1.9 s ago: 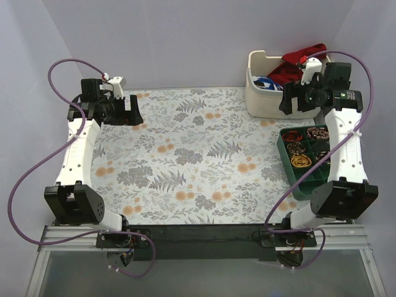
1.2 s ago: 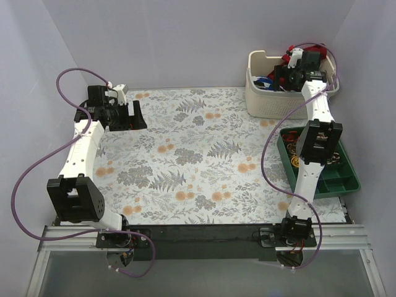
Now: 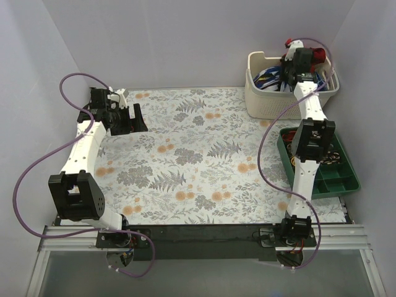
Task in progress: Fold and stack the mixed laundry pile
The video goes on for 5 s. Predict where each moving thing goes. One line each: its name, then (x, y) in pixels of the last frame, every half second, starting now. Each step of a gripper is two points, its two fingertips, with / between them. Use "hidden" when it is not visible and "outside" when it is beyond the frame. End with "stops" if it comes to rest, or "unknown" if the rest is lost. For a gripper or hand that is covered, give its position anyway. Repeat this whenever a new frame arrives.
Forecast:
blue patterned trousers: (286, 80) (295, 60) (297, 53) (306, 53) (306, 53) (296, 52) (292, 50) (289, 59) (205, 92) (182, 151) (179, 167)
red garment: (305, 67) (307, 77) (309, 76) (282, 76) (275, 76) hidden hidden hidden (271, 82) stops
robot's left gripper: (130, 132)/(147, 129) (130, 130)/(147, 127) (135, 112)/(150, 108) (217, 56)/(230, 68) (270, 90)/(282, 105) (269, 69)/(285, 84) (263, 58)/(268, 61) (255, 25)/(255, 25) (154, 32)/(154, 32) (155, 145)/(165, 159) (114, 154)/(126, 163)
robot's right gripper: (282, 71)/(282, 71) (308, 13)/(308, 13) outside outside outside outside outside outside outside (219, 142)/(227, 135) (232, 167)/(242, 152)

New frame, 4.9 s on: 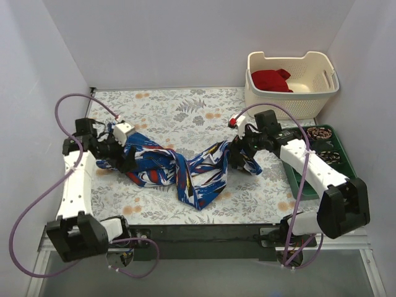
blue patterned trousers: (179, 167) (178, 165) (179, 165) (155, 118) (167, 142) (170, 151) (170, 151) (169, 151) (168, 152) (170, 154) (173, 154)
robot's left gripper: (126, 155)/(137, 165) (101, 154)/(112, 164) (112, 161)/(112, 162) (71, 91)/(71, 91) (93, 181)/(95, 183) (84, 176)/(89, 181) (81, 173)/(81, 173) (95, 190)/(100, 194) (86, 183)/(86, 183) (75, 171)/(75, 171) (74, 172)/(74, 172)
robot's right gripper: (229, 161)/(239, 147) (239, 171)/(247, 156) (248, 148)/(248, 148) (273, 112)/(273, 112) (268, 147)/(280, 135) (252, 167)/(257, 156) (247, 180)/(253, 167) (252, 169)/(252, 169) (257, 167)/(257, 167) (262, 171)/(262, 171) (251, 149)/(251, 149)

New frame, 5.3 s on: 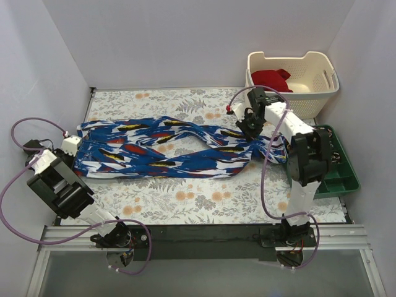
blue patterned trousers: (172, 150) (173, 153) (173, 153) (173, 154) (175, 156) (177, 157) (177, 157) (177, 159) (175, 164) (173, 172) (172, 178)
robot's left gripper: (74, 170)/(74, 170) (74, 170)/(74, 170) (75, 170)/(75, 170) (75, 170)/(75, 170) (73, 166)/(73, 166) (68, 163)/(68, 163) (67, 165)/(67, 165) (69, 172)/(69, 172) (70, 183)/(70, 183) (64, 198)/(71, 206) (113, 151)/(119, 162)
robot's right gripper: (247, 141)/(247, 140) (243, 127)/(248, 120) (264, 173)/(270, 166) (266, 166)/(269, 163) (278, 168)/(278, 168) (275, 168)/(275, 168) (267, 159)/(273, 148) (262, 202)/(266, 191) (269, 195)/(269, 195) (279, 215)/(279, 207) (263, 192)/(266, 184)

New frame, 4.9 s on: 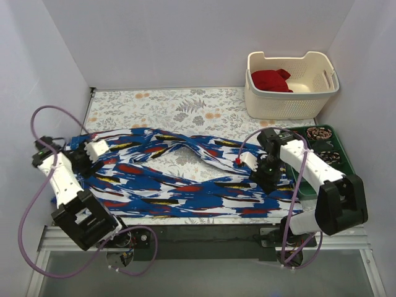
blue patterned trousers: (172, 178) (172, 178) (172, 178) (172, 178) (172, 178) (172, 178) (171, 179) (171, 178) (173, 174) (173, 173) (173, 170)
robot's left gripper: (94, 157)/(100, 168) (146, 160)/(150, 169) (138, 171)/(138, 171) (125, 145)/(129, 150) (117, 150)/(119, 152) (110, 152)/(112, 154) (97, 160)/(101, 164) (96, 148)/(102, 153) (92, 136)/(99, 140) (98, 131)/(105, 136) (105, 128)/(110, 133)
robot's right gripper: (265, 194)/(267, 186) (264, 193)/(268, 186) (265, 193)/(269, 186) (252, 151)/(256, 145) (249, 158)/(253, 153) (249, 152)/(253, 146) (248, 146)/(255, 136) (254, 147)/(260, 138) (270, 132)/(270, 132) (285, 122)/(285, 122) (282, 123)/(282, 123)

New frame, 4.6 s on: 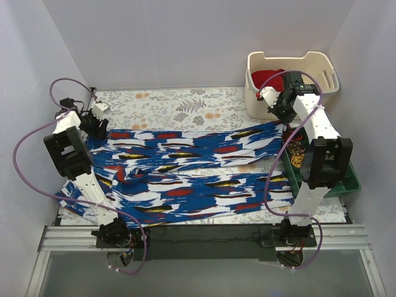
blue patterned trousers: (173, 173) (173, 168) (172, 163) (171, 180) (175, 179) (178, 166) (179, 161) (178, 162) (175, 162) stops
robot's left gripper: (100, 130)/(106, 135) (107, 130)/(109, 133) (91, 114)/(91, 114) (61, 167)/(61, 167) (83, 192)/(83, 192) (88, 153)/(88, 153) (82, 144)/(82, 144) (84, 143)/(90, 150) (128, 159)/(131, 169) (130, 157)/(132, 162) (128, 154)/(128, 154)
robot's right gripper: (284, 122)/(284, 122) (281, 123)/(281, 123) (280, 115)/(280, 115) (282, 178)/(282, 178) (281, 197)/(281, 197) (274, 187)/(274, 187) (267, 181)/(267, 181) (265, 193)/(265, 193) (265, 190)/(265, 190) (265, 189)/(265, 189) (264, 184)/(264, 184)

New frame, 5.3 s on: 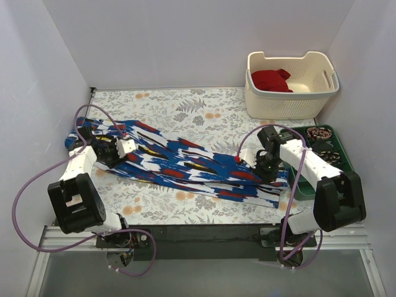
blue patterned trousers: (173, 161) (173, 161) (173, 161) (173, 161) (172, 162) (170, 164) (170, 165) (170, 168) (169, 168) (166, 156) (164, 155)
robot's left gripper: (123, 151)/(126, 160) (129, 160)/(131, 169) (130, 155)/(132, 164) (132, 163)/(133, 164) (118, 142)/(118, 142) (121, 171)/(121, 171) (120, 165)/(120, 165) (116, 163)/(119, 172) (157, 160)/(159, 163) (137, 153)/(140, 155) (158, 165)/(161, 171)
robot's right gripper: (264, 183)/(264, 183) (265, 183)/(265, 183) (265, 183)/(265, 183) (265, 183)/(265, 183) (260, 176)/(260, 176) (261, 196)/(261, 196) (266, 194)/(266, 194) (269, 206)/(270, 196) (261, 199)/(264, 193) (245, 165)/(250, 158) (255, 173)/(259, 167)

